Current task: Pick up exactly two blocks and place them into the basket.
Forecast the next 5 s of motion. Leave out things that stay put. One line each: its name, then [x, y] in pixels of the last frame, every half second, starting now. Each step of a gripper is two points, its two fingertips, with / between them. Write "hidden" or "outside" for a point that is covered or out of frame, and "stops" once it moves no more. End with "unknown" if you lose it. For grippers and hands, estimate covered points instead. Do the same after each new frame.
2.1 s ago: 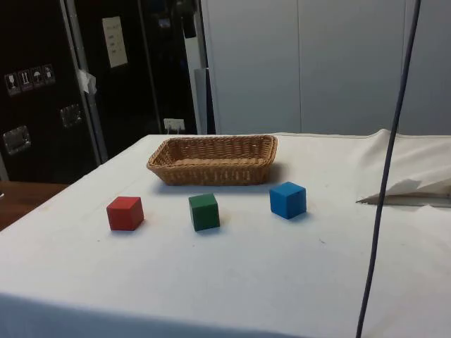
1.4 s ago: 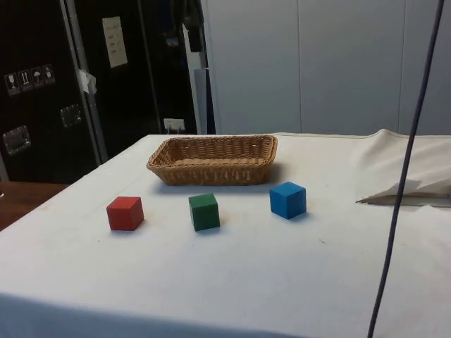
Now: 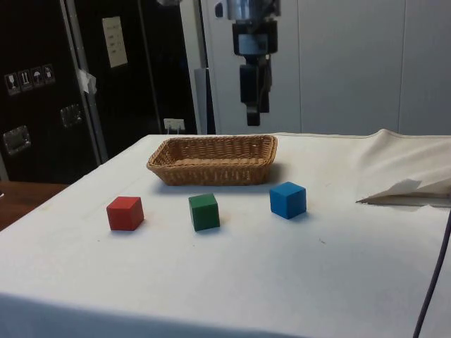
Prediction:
blue block: [288, 200] [288, 200] [288, 200] [288, 200] [288, 200] [287, 198] [278, 183] [265, 163] [249, 146] [234, 129] [231, 128]
robot gripper: [254, 124]/[264, 111] [267, 148]/[275, 132] [280, 172]/[287, 154] [287, 196]/[293, 175] [286, 209]/[291, 188] [284, 208]/[289, 191] [275, 192]/[280, 176] [262, 172]/[267, 157] [246, 154]/[252, 141] [231, 136]/[237, 124] [228, 135]/[234, 124]

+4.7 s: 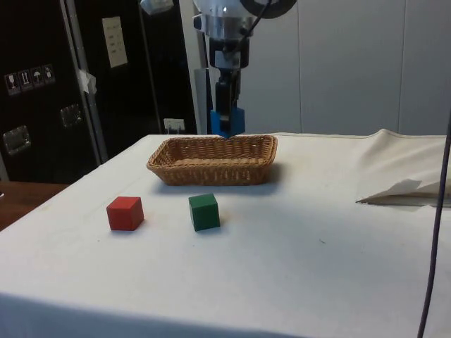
blue block: [228, 122] [233, 133] [237, 144] [236, 156] [233, 157] stops
robot gripper: [225, 129]/[230, 118] [231, 139]/[236, 128] [235, 149]/[241, 137] [234, 150]/[241, 135] [229, 141]/[236, 126] [224, 135]/[230, 120] [218, 132]/[225, 116] [212, 130]/[219, 112] [207, 130]/[216, 110] [203, 136]/[216, 116] [201, 144]/[214, 126]

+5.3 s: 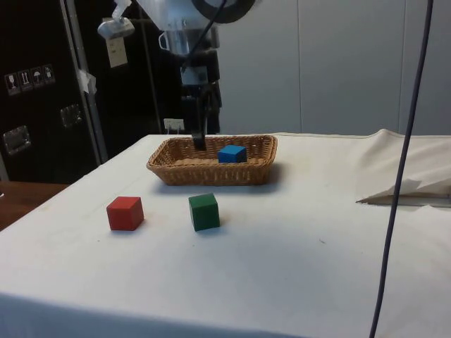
green block: [204, 212] [204, 212] [204, 212] [204, 212] [204, 212] [204, 212] [198, 207] [185, 191] [169, 167] [167, 151] [173, 145]
robot gripper: [200, 149]/[214, 132] [192, 170]/[208, 153] [184, 192]/[202, 174] [185, 204]/[201, 186] [191, 210]/[204, 192] [197, 217]/[205, 198] [196, 217]/[201, 201] [182, 200]/[188, 184] [166, 173]/[174, 159] [163, 156]/[172, 144] [169, 150]/[178, 140]

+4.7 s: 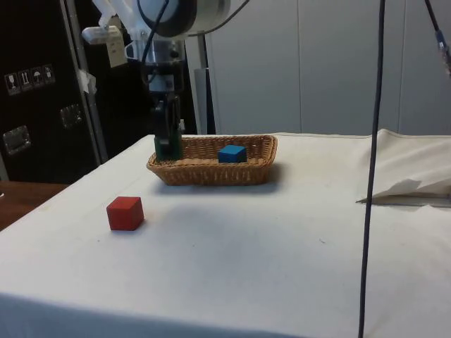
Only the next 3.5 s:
green block: [168, 146] [177, 144] [184, 144] [190, 146] [195, 153] stops
robot gripper: [164, 151]/[173, 141] [173, 149]/[182, 139] [179, 150]/[188, 139] [185, 152]/[195, 141] [188, 160]/[199, 148] [186, 161]/[201, 146] [183, 152]/[198, 139] [180, 140]/[194, 129]

